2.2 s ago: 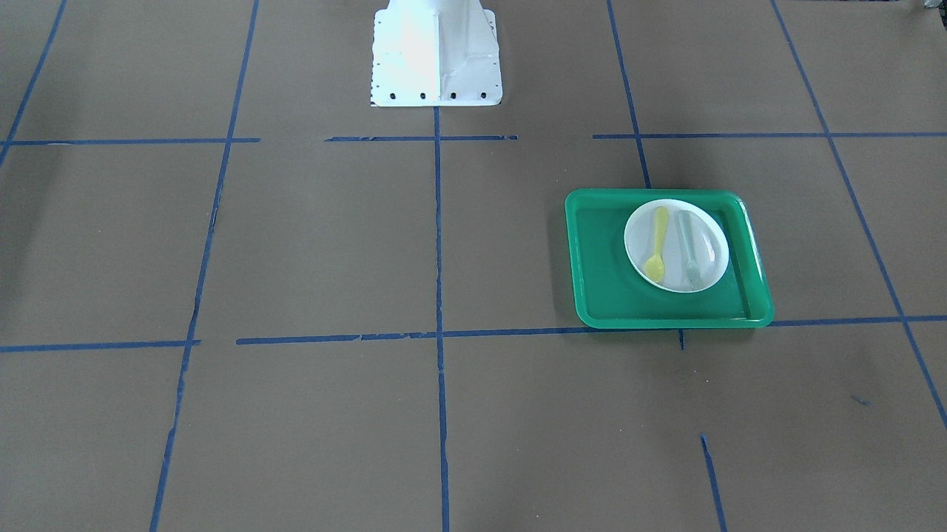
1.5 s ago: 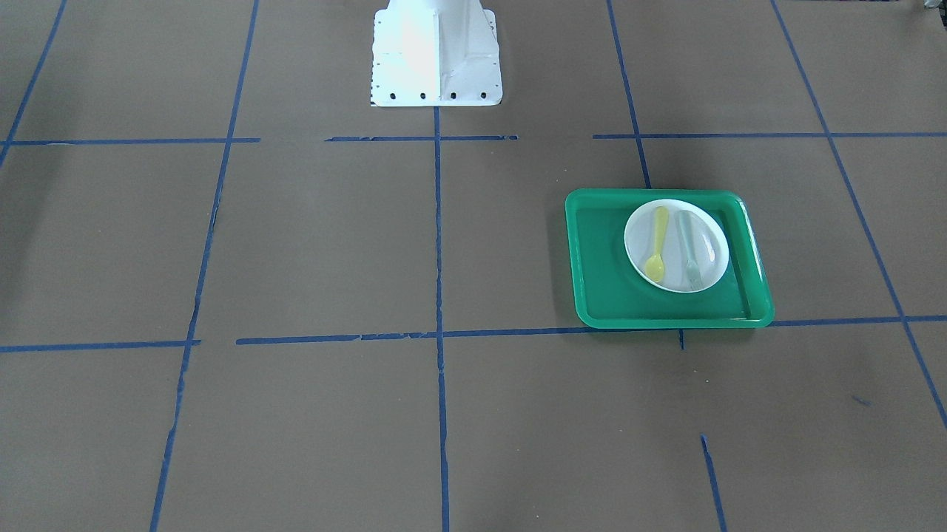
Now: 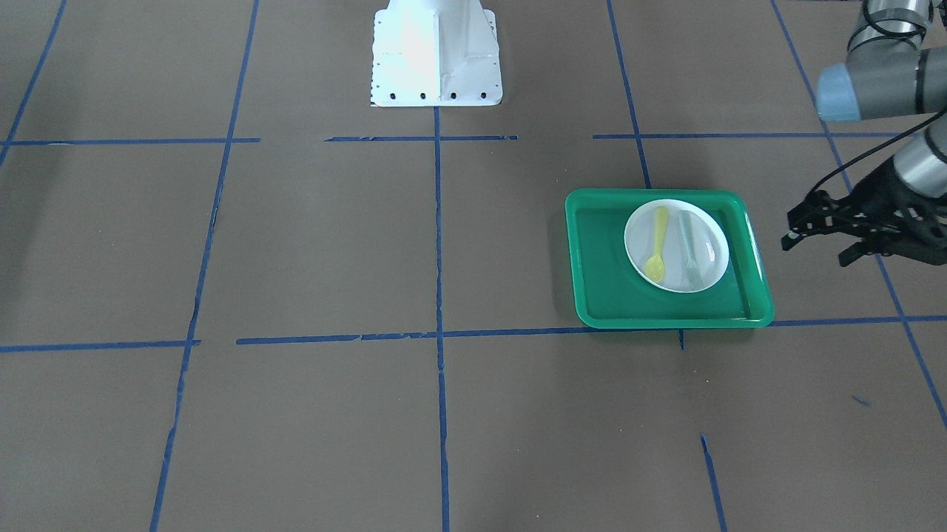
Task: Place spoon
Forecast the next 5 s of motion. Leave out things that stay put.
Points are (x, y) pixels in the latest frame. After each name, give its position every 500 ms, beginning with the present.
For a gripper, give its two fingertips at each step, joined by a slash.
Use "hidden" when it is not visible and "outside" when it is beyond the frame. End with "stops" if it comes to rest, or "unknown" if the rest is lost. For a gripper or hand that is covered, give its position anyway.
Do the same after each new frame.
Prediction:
yellow plastic spoon: (657, 247) (657, 247) (657, 247) (657, 247) (657, 247) (657, 247) (657, 247) (654, 245) (650, 241) (641, 241) (618, 252)
robot's left gripper: (842, 265)/(787, 250) (732, 272)/(680, 257) (701, 270)/(659, 257) (690, 266)/(651, 254) (681, 263)/(644, 252) (673, 260)/(640, 250) (670, 259)/(641, 250) (665, 257)/(645, 251) (658, 253)/(650, 250) (639, 243)/(631, 242) (613, 256)/(605, 256)

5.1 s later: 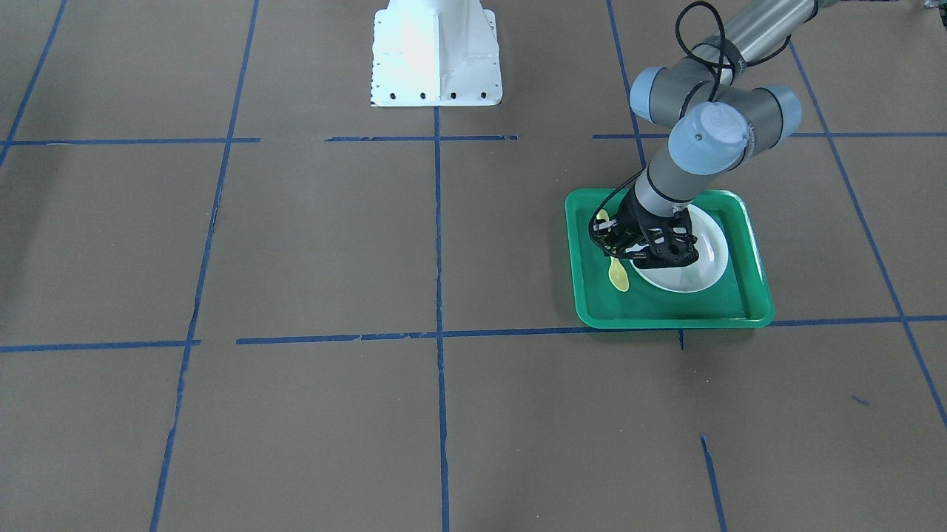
robot's left gripper: (612, 259)/(604, 259) (608, 266)/(600, 266) (603, 269)/(595, 269) (621, 272)/(594, 270) (706, 287)/(670, 286) (943, 273)/(880, 267) outside outside outside outside outside

